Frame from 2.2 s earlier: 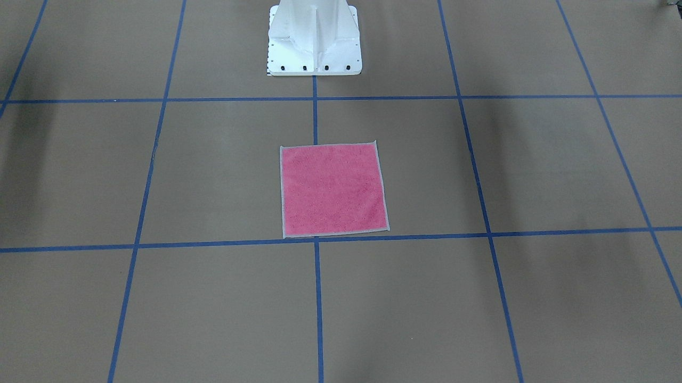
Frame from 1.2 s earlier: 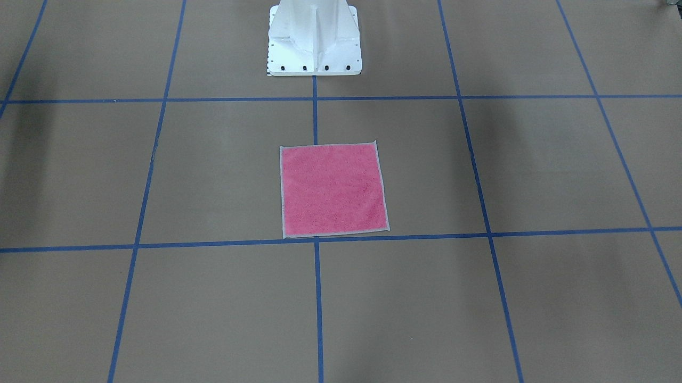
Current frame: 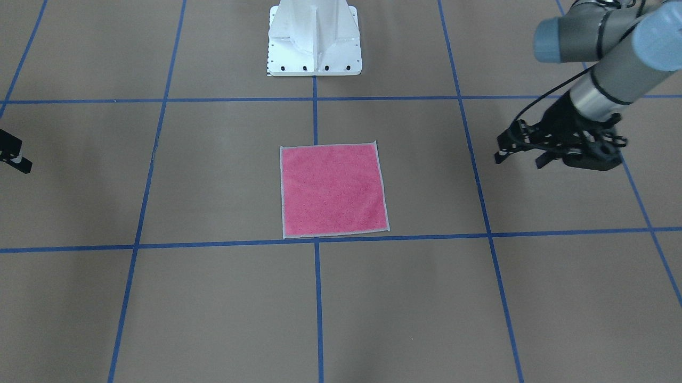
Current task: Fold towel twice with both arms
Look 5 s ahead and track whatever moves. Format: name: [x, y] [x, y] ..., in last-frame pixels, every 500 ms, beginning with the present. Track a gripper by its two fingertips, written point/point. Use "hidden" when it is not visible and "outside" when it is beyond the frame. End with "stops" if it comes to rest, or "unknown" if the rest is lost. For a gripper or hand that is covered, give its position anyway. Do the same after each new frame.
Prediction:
robot's left gripper: [534, 165]/[496, 161] [438, 156]/[404, 158] [391, 140]/[359, 144] [382, 147]/[353, 151] [380, 149]/[353, 153] [376, 149]/[354, 151] [376, 148]/[354, 150] [376, 147]/[356, 150] [374, 146]/[357, 149] [366, 147]/[363, 148] [363, 145]/[363, 146]
robot's right gripper: [30, 169]/outside [110, 165]/[70, 173] [149, 161]/[113, 169] [159, 160]/[123, 168] stops

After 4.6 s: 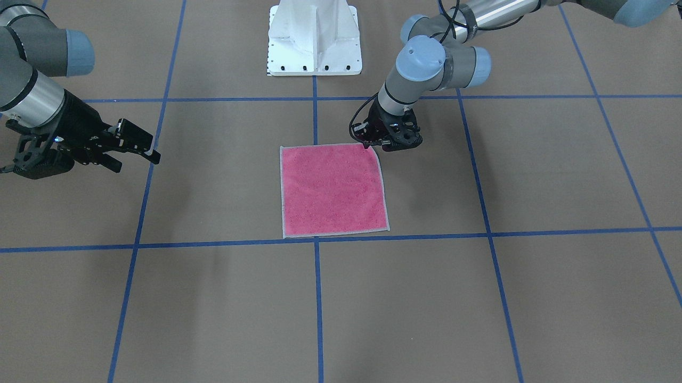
robot's right gripper: [159, 161]/[123, 169] [170, 159]/[134, 167] [238, 152]/[204, 156] [291, 145]/[260, 146] [302, 150]/[271, 149] [302, 154]/[274, 152] [299, 154]/[273, 153] [299, 154]/[274, 153] [297, 155]/[275, 153] stops

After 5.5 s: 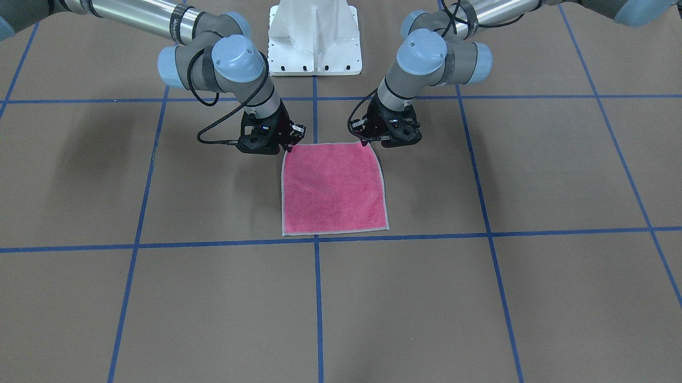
pink and grey towel: [334, 187] [332, 184] [331, 181] [330, 184] [330, 190] [331, 195] [331, 198] stops
robot's left gripper: [363, 145]/[363, 145] [359, 138]/[359, 138] [361, 139]/[360, 139] [372, 154]/[372, 154] [376, 164]/[376, 164] [371, 172]/[371, 172] [374, 180]/[374, 180] [376, 184]/[376, 184] [374, 185]/[373, 185] stops
robot's right gripper: [290, 150]/[290, 150] [294, 136]/[293, 136] [289, 138]/[289, 138] [284, 149]/[284, 149] [281, 165]/[281, 165] [285, 174]/[284, 174] [287, 185]/[287, 185] [283, 193]/[283, 192] [286, 194]/[286, 194] [288, 197]/[288, 197] [287, 201]/[287, 201]

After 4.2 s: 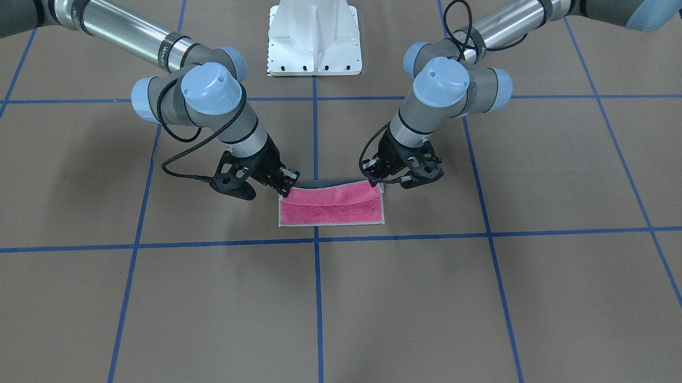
robot's left gripper: [372, 185]/[372, 185] [373, 188]/[373, 188] [374, 189]/[374, 189] [375, 189]/[371, 191] [388, 184]/[358, 192] [384, 191]/[353, 199] [377, 196]/[346, 204] [369, 197]/[338, 205] [360, 202]/[328, 210] [351, 207]/[319, 215] [342, 213]/[309, 221]
robot's right gripper: [287, 195]/[287, 195] [288, 199]/[287, 199] [286, 202]/[286, 202] [290, 206]/[279, 203] [299, 207]/[266, 198] [289, 211]/[255, 202] [266, 218]/[231, 210] [255, 222]/[220, 213] [251, 224]/[216, 214] [246, 225]/[211, 216] [239, 227]/[204, 218]

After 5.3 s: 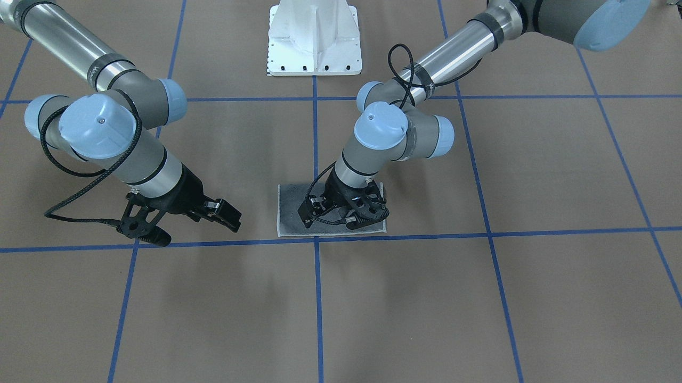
pink and grey towel: [330, 209] [330, 209] [330, 209] [330, 209] [330, 209] [330, 209] [330, 209] [331, 209] [332, 209] [333, 201] [334, 181]
robot's left gripper: [339, 217]/[306, 225] [342, 229]/[309, 238] [364, 241]/[330, 251] [393, 237]/[360, 247] [397, 236]/[365, 246] [400, 236]/[368, 246] stops
robot's right gripper: [237, 229]/[202, 219] [238, 228]/[203, 219] [256, 209]/[222, 200] [290, 187]/[256, 180] [297, 182]/[264, 176] [301, 187]/[268, 181] [299, 190]/[271, 185] [298, 193]/[270, 188] [291, 193]/[281, 192] [288, 183]/[288, 183] [308, 144]/[308, 144]

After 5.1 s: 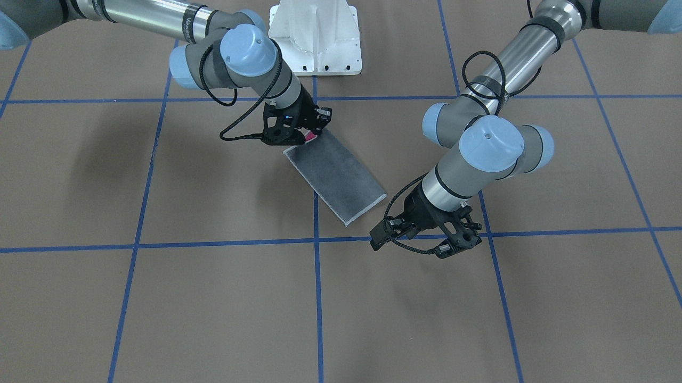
pink and grey towel: [335, 176] [347, 158] stops
robot's left gripper: [406, 238]/[374, 247] [411, 240]/[379, 250] [415, 240]/[384, 250] [428, 218]/[398, 228] [416, 170]/[391, 183] [381, 127]/[356, 138] [364, 108]/[340, 118] [361, 107]/[339, 116] [360, 109]/[340, 116] [357, 111]/[342, 116] [348, 112]/[346, 113]
robot's right gripper: [319, 133]/[319, 133] [350, 112]/[349, 112] [367, 116]/[346, 117] [328, 152]/[292, 150] [237, 195]/[199, 196] [206, 203]/[166, 208] stops

